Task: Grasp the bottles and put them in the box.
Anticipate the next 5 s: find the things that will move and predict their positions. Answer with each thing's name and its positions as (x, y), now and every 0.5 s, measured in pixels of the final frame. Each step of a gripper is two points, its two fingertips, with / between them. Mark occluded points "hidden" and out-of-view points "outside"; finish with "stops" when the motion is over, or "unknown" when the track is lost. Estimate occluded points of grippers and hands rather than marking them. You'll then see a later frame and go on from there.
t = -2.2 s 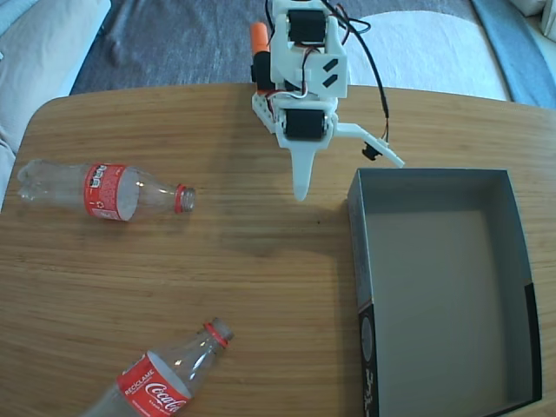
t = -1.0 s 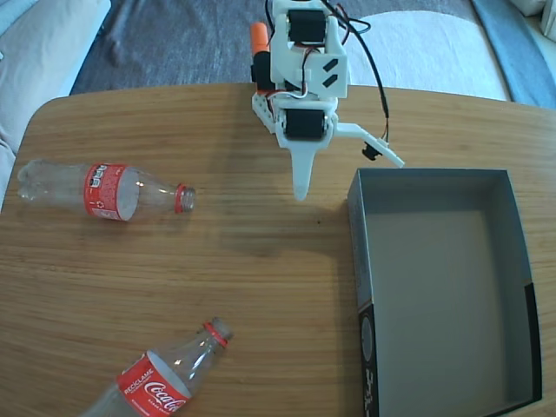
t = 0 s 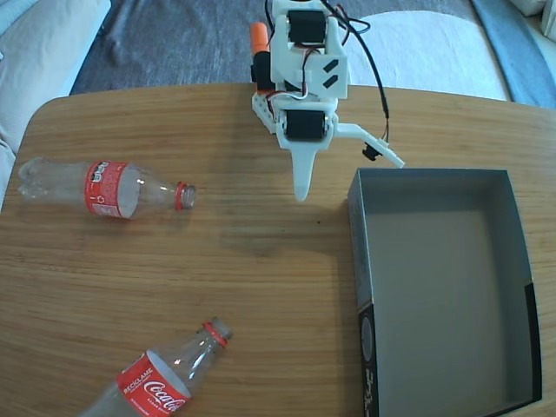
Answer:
gripper: (302, 198)/(302, 198) (297, 192)/(297, 192) (259, 210)/(258, 215) (236, 220)/(247, 236) (201, 237)/(240, 284) (188, 263)/(225, 312) (186, 304)/(226, 354) (205, 324)/(252, 374) (195, 320)/(236, 368) (179, 332)/(220, 380) (186, 325)/(213, 356)

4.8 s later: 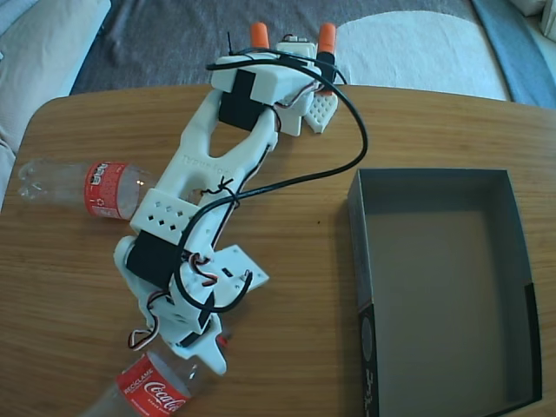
clear Coca-Cola bottle: (143, 393) (136, 385) (128, 377) (151, 382) (246, 374) (393, 343) (433, 300) (439, 284) (436, 291) (429, 302) (419, 305)
clear Coca-Cola bottle: (101, 189) (101, 188) (102, 186) (99, 194) (99, 194) (102, 183) (105, 176) (106, 174) (104, 179) (101, 186) (98, 198)
gripper: (181, 331)/(218, 374) (188, 320)/(207, 341) (188, 314)/(202, 331) (199, 309)/(215, 327) (245, 294)/(270, 311) (405, 243)/(435, 247) (406, 184)/(432, 189) (422, 177)/(447, 181) (426, 184)/(450, 187) (425, 202)/(447, 207) (415, 209)/(436, 214)

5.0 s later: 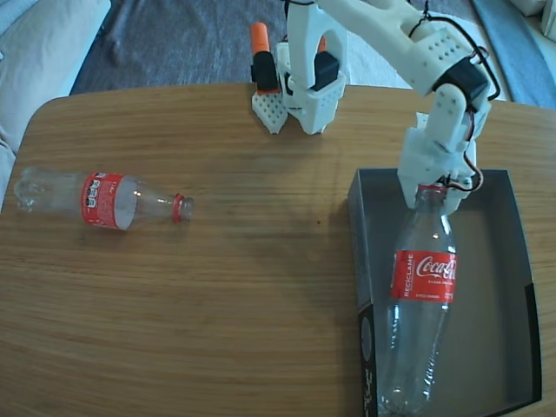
clear Coca-Cola bottle: (419, 306) (412, 315) (407, 319) (405, 317) (406, 317) (413, 319) (407, 317) (408, 317) (409, 318) stops
clear Coca-Cola bottle: (97, 199) (100, 190) (101, 188) (100, 191) (99, 192) (101, 188) stops
gripper: (414, 208)/(435, 213) (404, 213)/(443, 225) (403, 216)/(451, 232) (379, 220)/(432, 252) (255, 212)/(259, 269) (177, 167)/(159, 217) (187, 149)/(175, 197) (181, 163)/(163, 218) (186, 168)/(168, 223) (185, 171)/(168, 224) (173, 173)/(157, 225)

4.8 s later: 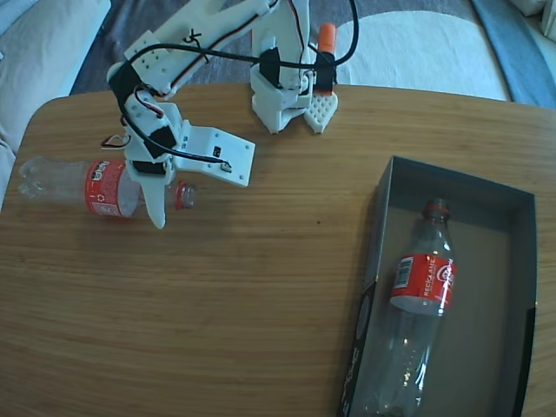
clear Coca-Cola bottle: (101, 187) (101, 188) (102, 186) (98, 175) (96, 172) (95, 171) (93, 168) (62, 188) (94, 252) (263, 300) (425, 283)
gripper: (179, 173)/(164, 226) (172, 175)/(156, 227) (173, 176)/(161, 215) (173, 177)/(166, 200) (173, 179)/(167, 198) (172, 181)/(166, 198) (169, 181)/(164, 196) (142, 192)/(137, 208) (200, 241)/(207, 260) (373, 230)/(391, 246) (488, 162)/(508, 169)

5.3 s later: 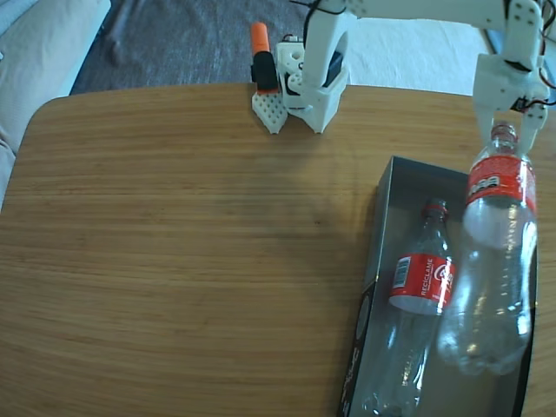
clear Coca-Cola bottle: (493, 261) (500, 275) (507, 290) (514, 301) (515, 305) (508, 306) (504, 307) (506, 308) (492, 317) (487, 317) (478, 317)
gripper: (494, 149)/(512, 154) (501, 165)/(518, 169) (499, 185)/(516, 191) (500, 199)/(516, 202) (491, 204)/(507, 207) (482, 208)/(497, 212) (486, 207)/(501, 210) (489, 207)/(507, 210) (486, 214)/(526, 225) (476, 233)/(506, 245) (454, 258)/(459, 262)

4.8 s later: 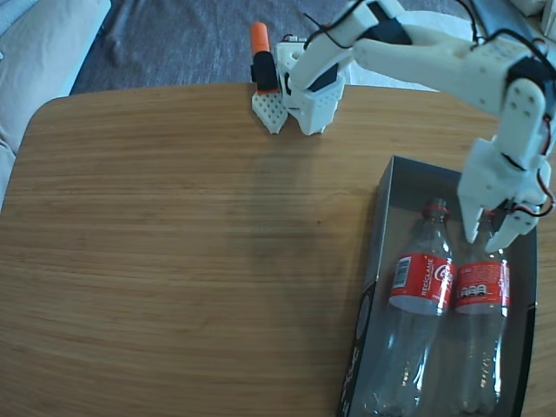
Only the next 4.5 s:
gripper: (476, 242)/(484, 245) (414, 269)/(419, 273) (345, 249)/(347, 253) (306, 204)/(306, 204) (302, 172)/(302, 173) (300, 177)/(300, 178) (298, 187)/(298, 187) (286, 186)/(286, 186) stops

